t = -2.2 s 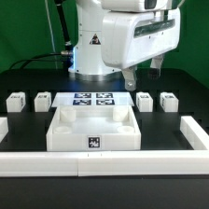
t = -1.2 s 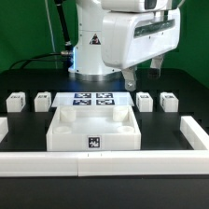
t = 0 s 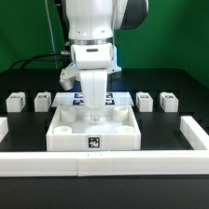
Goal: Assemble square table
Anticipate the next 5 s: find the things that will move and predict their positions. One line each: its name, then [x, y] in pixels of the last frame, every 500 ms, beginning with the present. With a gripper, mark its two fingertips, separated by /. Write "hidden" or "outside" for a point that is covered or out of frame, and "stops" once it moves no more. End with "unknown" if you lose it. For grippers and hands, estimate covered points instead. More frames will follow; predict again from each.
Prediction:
white square tabletop: [94, 128] [95, 129] [99, 130] [115, 133] [135, 136] [150, 138] stops
gripper: [95, 120]/[93, 109] [94, 117]/[93, 113] [93, 115]/[93, 115] [94, 116]/[94, 115] [130, 124]/[130, 123] [140, 125]/[140, 124] [142, 130]/[138, 119] [142, 131]/[137, 118] [153, 113]/[153, 103] [167, 95]/[181, 88] [166, 95]/[190, 89]

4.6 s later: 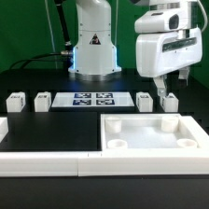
white table leg: [169, 102] [169, 102] [169, 102] [169, 102] [169, 102] [169, 102] [169, 102] [169, 102] [169, 96] [165, 73] [165, 62]
gripper: [167, 95]/[181, 88] [169, 95]/[194, 90] [169, 97]/[198, 93] [164, 96]/[192, 94] [161, 95]/[188, 93] [161, 98]/[187, 98] [158, 102]/[183, 102] [165, 103]/[176, 103] [165, 103]/[176, 103] [159, 63]/[172, 61] [157, 69]/[170, 66]

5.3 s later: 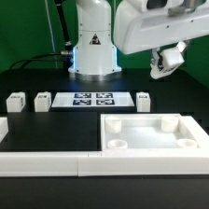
white table leg: [167, 62] [169, 70] [169, 82] [173, 96] [188, 112] [190, 121] [190, 122] [190, 122] stops
gripper: [164, 63]/[178, 59] [160, 68]/[175, 66] [154, 74]/[170, 74] [164, 88]/[180, 88] [182, 105]/[197, 104] [182, 115]/[196, 113] [180, 117]/[197, 115] [172, 118]/[205, 115] [177, 111]/outside [182, 116]/outside [181, 115]/outside

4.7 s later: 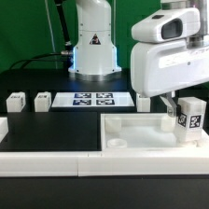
gripper: [179, 115]/outside [172, 114]/[206, 105] [170, 116]/[206, 108] [174, 116]/[202, 110] [180, 113]/[198, 112] [183, 113]/[201, 116] [186, 112]/[201, 117] [186, 113]/[199, 118] [181, 109]/outside [173, 116]/outside [176, 117]/outside

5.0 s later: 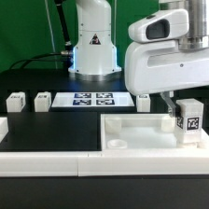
gripper: [176, 117]/outside [183, 115]/[203, 115] [183, 115]/[196, 118] [175, 115]/[205, 119] [168, 118]/outside [171, 119]/outside [181, 115]/[200, 117] [185, 114]/[195, 120] [187, 114]/[199, 121] [172, 118]/outside [170, 122]/outside

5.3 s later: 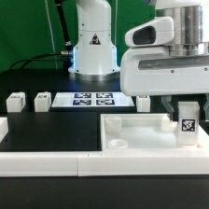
white square tabletop: [150, 137] [150, 137] [149, 137] [149, 136] [149, 136] [149, 136] [148, 136] [149, 137] [150, 137] [149, 135] [149, 130]
gripper: [180, 121]/[200, 120] [177, 121]/[195, 123] [183, 119]/[190, 125] [180, 117]/[207, 126] [173, 119]/outside [166, 123]/[206, 118] [177, 121]/[196, 120] [180, 119]/[196, 123] [182, 120]/[194, 125] [188, 119]/[191, 126] [191, 118]/[189, 125]

